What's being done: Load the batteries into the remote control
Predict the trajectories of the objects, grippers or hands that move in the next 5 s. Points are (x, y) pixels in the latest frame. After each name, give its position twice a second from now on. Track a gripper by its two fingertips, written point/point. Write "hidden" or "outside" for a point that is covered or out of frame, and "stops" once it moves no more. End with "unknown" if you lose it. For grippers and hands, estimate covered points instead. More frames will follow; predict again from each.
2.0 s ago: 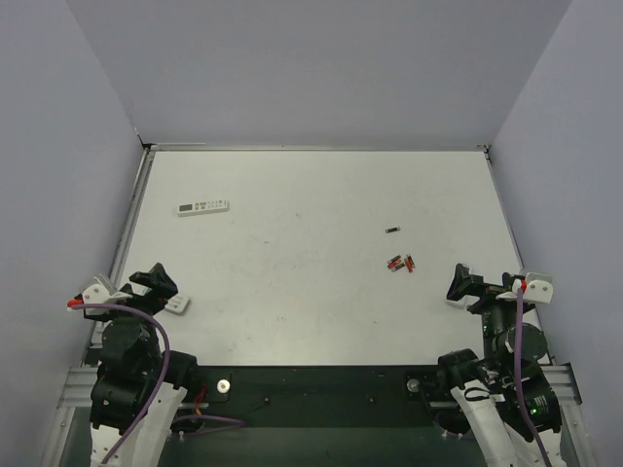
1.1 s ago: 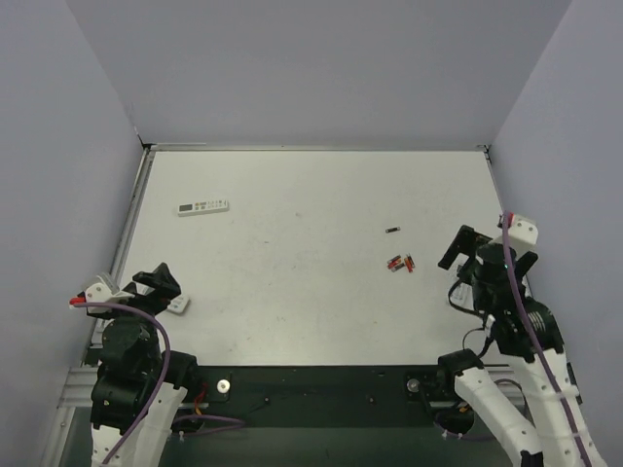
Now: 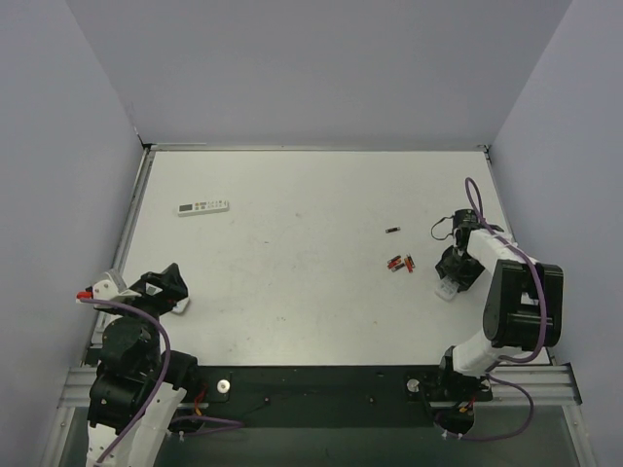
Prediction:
white remote control: (454, 281) (404, 260) (321, 265) (293, 280) (285, 285) (275, 283) (270, 282) (272, 279) (290, 265) (287, 271) (280, 274)
white battery cover: hidden hidden hidden hidden hidden hidden hidden hidden (294, 277) (290, 283) (284, 286)
robot's left gripper: (143, 280)/(174, 264) (172, 267)/(204, 261) (239, 255)/(260, 260) (276, 254)/(288, 267) (291, 261)/(298, 268) (268, 261)/(282, 258) (262, 268)/(277, 261) (264, 267)/(279, 261) (257, 252)/(273, 253) (269, 247)/(279, 254) (278, 244)/(280, 249)
robot's right gripper: (446, 282)/(457, 289) (398, 264)/(412, 268) (317, 273)/(326, 269) (289, 294)/(293, 287) (286, 298)/(288, 291) (291, 294)/(305, 279) (279, 311)/(295, 293) (279, 296)/(280, 294) (297, 280)/(300, 278) (292, 284)/(293, 282) (286, 290)/(286, 289)

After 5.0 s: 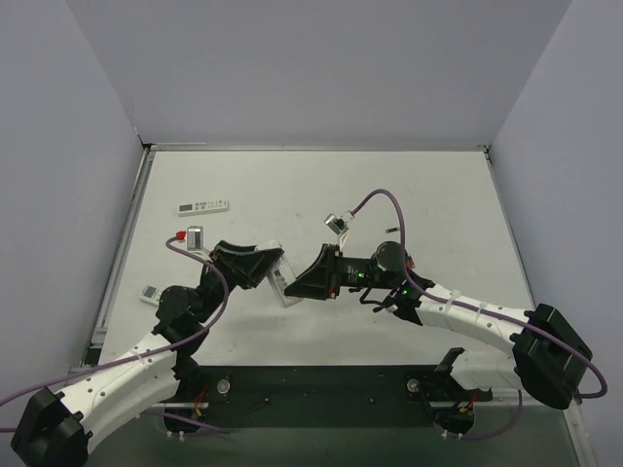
white remote control: (279, 274) (278, 274) (278, 275) (276, 282) (276, 290) stops
white battery cover: (283, 286) (283, 286) (283, 287) (281, 292) (281, 300) (281, 302) (282, 303) (281, 304) hidden hidden hidden
robot's left gripper: (278, 244)/(280, 248) (280, 246)/(280, 250) (282, 249)/(282, 251) (277, 257)/(279, 256) (278, 268)/(281, 265) stops
robot's right gripper: (286, 290)/(286, 289) (286, 291)/(285, 290) (285, 292)/(285, 290) (300, 301)/(305, 283) (299, 325)/(301, 293) (297, 314)/(297, 294) (288, 311)/(288, 294) (286, 311)/(286, 296) (284, 309)/(284, 295) (285, 305)/(285, 299) (284, 300)/(284, 296)

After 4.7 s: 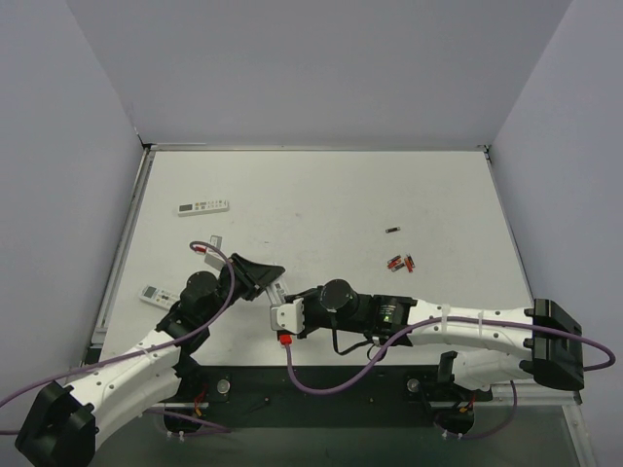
robot's left gripper: (281, 272)/(284, 269) (278, 270)/(281, 267) (277, 274)/(281, 271) (280, 283)/(284, 279) (277, 297)/(282, 293) (267, 281)/(272, 279) (268, 276)/(271, 276) stops
robot's right gripper: (285, 303)/(285, 298) (284, 300)/(284, 296) (285, 302)/(285, 299) (297, 295)/(297, 293) (307, 289)/(308, 285) (347, 270)/(362, 265) (381, 234)/(407, 242) (390, 228)/(404, 234) (394, 229)/(400, 232) (396, 230)/(396, 230) (359, 223)/(360, 223)

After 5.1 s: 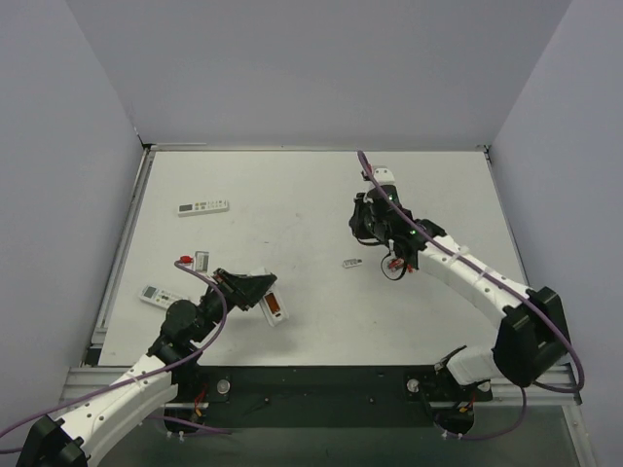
black battery: hidden (307, 258) (278, 291) hidden hidden hidden hidden hidden hidden hidden hidden
robot's right gripper: (353, 222)/(353, 222) (307, 258)/(307, 258) (279, 291)/(279, 290) (269, 291)/(269, 291) (268, 291)/(269, 291) (273, 289)/(274, 288) (270, 285)/(270, 285) stops

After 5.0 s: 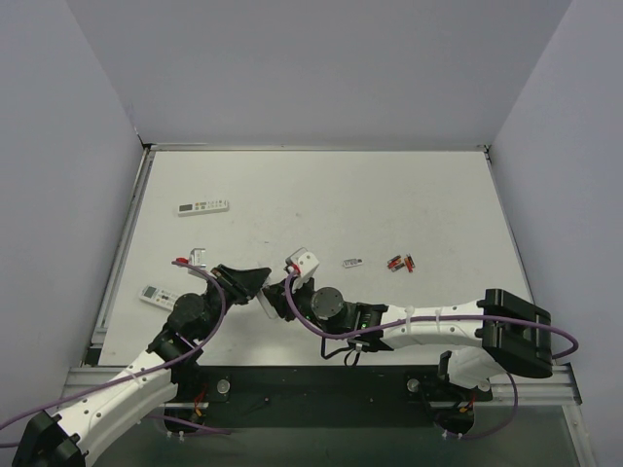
white remote control: (266, 293) (266, 293) (266, 292) (266, 293) (267, 295) (268, 293) (270, 291) (272, 290) (275, 291) stops
robot's left gripper: (265, 269)/(269, 268) (264, 269)/(268, 268) (265, 268)/(269, 267) (266, 270)/(270, 268) (269, 271)/(273, 270) (271, 269)/(275, 268) (272, 267)/(276, 266) (273, 264)/(277, 263) (279, 268)/(283, 268) (284, 270)/(288, 271) (286, 271)/(290, 272)
robot's right gripper: (267, 289)/(270, 287) (269, 287)/(270, 287) (270, 287)/(270, 287) (269, 288)/(271, 287) (270, 290)/(275, 286) (270, 292)/(278, 285) (273, 295)/(292, 274) (275, 313)/(287, 284) (288, 307)/(288, 290) (283, 295)/(283, 287) (281, 291)/(281, 287)

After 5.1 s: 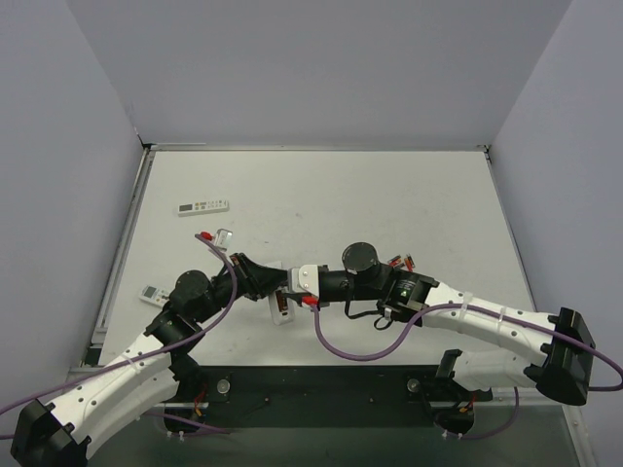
robot's left gripper: (286, 271)/(290, 272) (287, 272)/(290, 272) (287, 272)/(290, 273) (283, 271)/(286, 271) (275, 269)/(279, 268) (273, 267)/(276, 267) (275, 276)/(279, 276) (280, 280)/(284, 281) stops
robot's right gripper: (281, 291)/(281, 287) (280, 292)/(280, 292) (278, 293)/(278, 293) (277, 291)/(277, 291) (275, 298)/(275, 296) (292, 303)/(294, 287) (353, 263)/(383, 249) (413, 249)/(431, 253) (412, 250)/(416, 252) (398, 260)/(403, 261) (398, 263)/(403, 265)

